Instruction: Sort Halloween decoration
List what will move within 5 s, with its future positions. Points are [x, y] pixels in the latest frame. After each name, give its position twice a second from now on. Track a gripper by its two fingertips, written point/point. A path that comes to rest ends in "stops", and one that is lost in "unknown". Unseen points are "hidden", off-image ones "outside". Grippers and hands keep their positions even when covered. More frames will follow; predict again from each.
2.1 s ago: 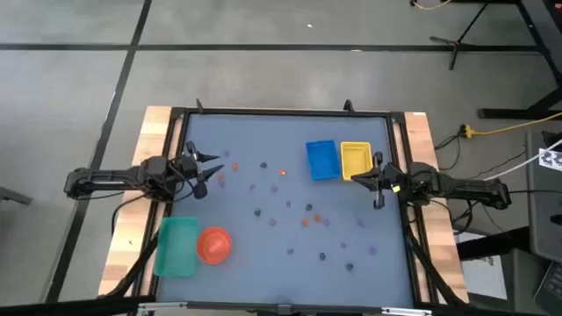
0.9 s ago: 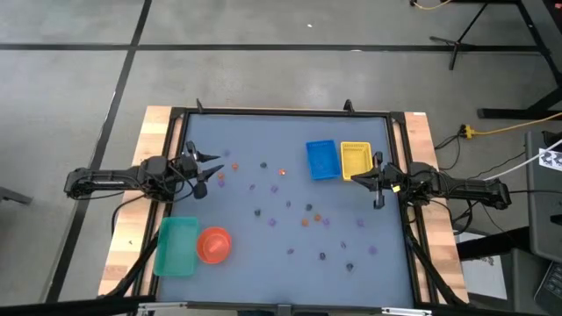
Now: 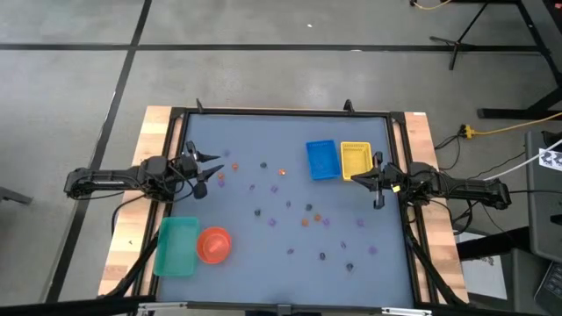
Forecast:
robot's right gripper: [351, 178]/[351, 178] [351, 177]/[351, 175] [358, 186]/[355, 177] [353, 198]/[349, 192] [349, 223]/[346, 216] [355, 226]/[354, 218] [363, 224]/[364, 215] [362, 228]/[362, 218] [360, 227]/[359, 217] [360, 228]/[360, 221] [360, 227]/[360, 224]

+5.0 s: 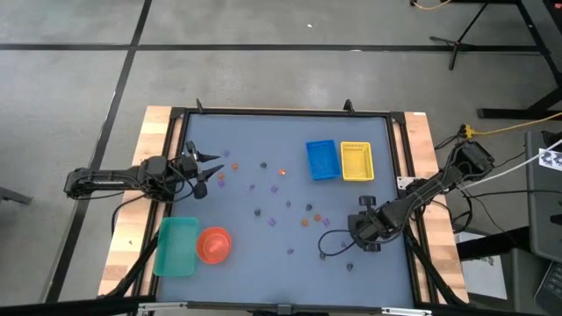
robot's right gripper: [360, 227]/[360, 224] [358, 228]/[358, 226] [356, 229]/[356, 226] [352, 232]/[352, 226] [346, 233]/[348, 221] [347, 234]/[349, 221] stops

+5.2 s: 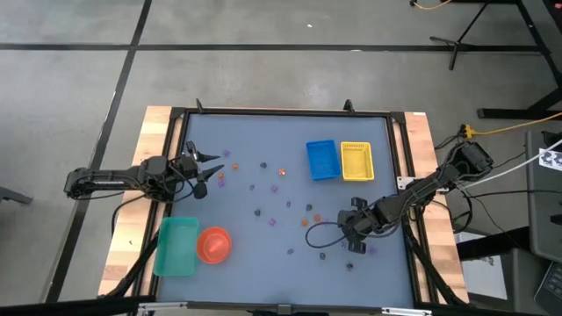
robot's right gripper: [346, 232]/[346, 226] [343, 228]/[343, 222] [327, 212]/[327, 206] [312, 185]/[313, 179] [323, 167]/[324, 161] [323, 166]/[324, 160] [322, 169]/[324, 157] [308, 186]/[309, 175] [313, 213]/[312, 202] [318, 217]/[317, 207] [315, 217]/[315, 207]

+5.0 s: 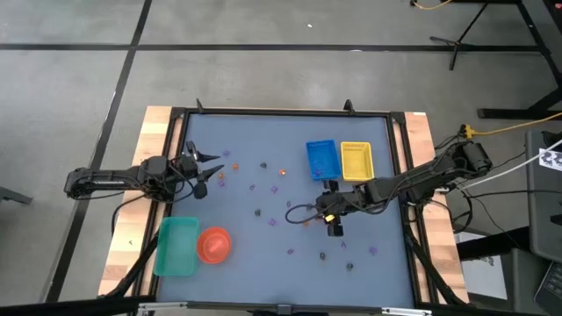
robot's right gripper: [315, 217]/[315, 207] [315, 220]/[315, 211] [316, 221]/[316, 212] [316, 221]/[316, 212] [316, 221]/[316, 212] [316, 220]/[316, 215] [320, 219]/[320, 214] [330, 208]/[329, 202] [352, 178]/[353, 172] [360, 165]/[362, 161] [360, 167]/[363, 160]

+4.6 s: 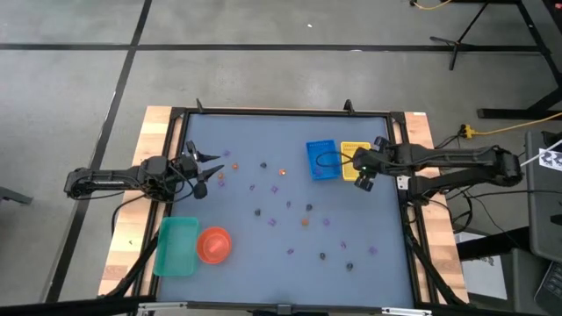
robot's left gripper: [222, 158]/[224, 166] [222, 158]/[224, 166] [222, 158]/[224, 166] [222, 158]/[224, 166] [221, 158]/[223, 165] [228, 163]/[230, 170] [244, 164]/[246, 171] [259, 175]/[261, 181] [256, 180]/[259, 187] stops

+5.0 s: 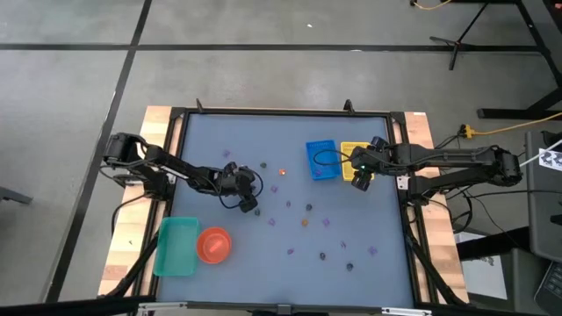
robot's left gripper: [253, 183]/[255, 188] [253, 185]/[255, 187] [254, 185]/[254, 186] [254, 185]/[254, 185] [254, 185]/[254, 185] [254, 186]/[254, 186] [256, 191]/[256, 191] [249, 227]/[249, 227] [228, 253]/[228, 253] [221, 251]/[221, 251] [222, 247]/[222, 252]

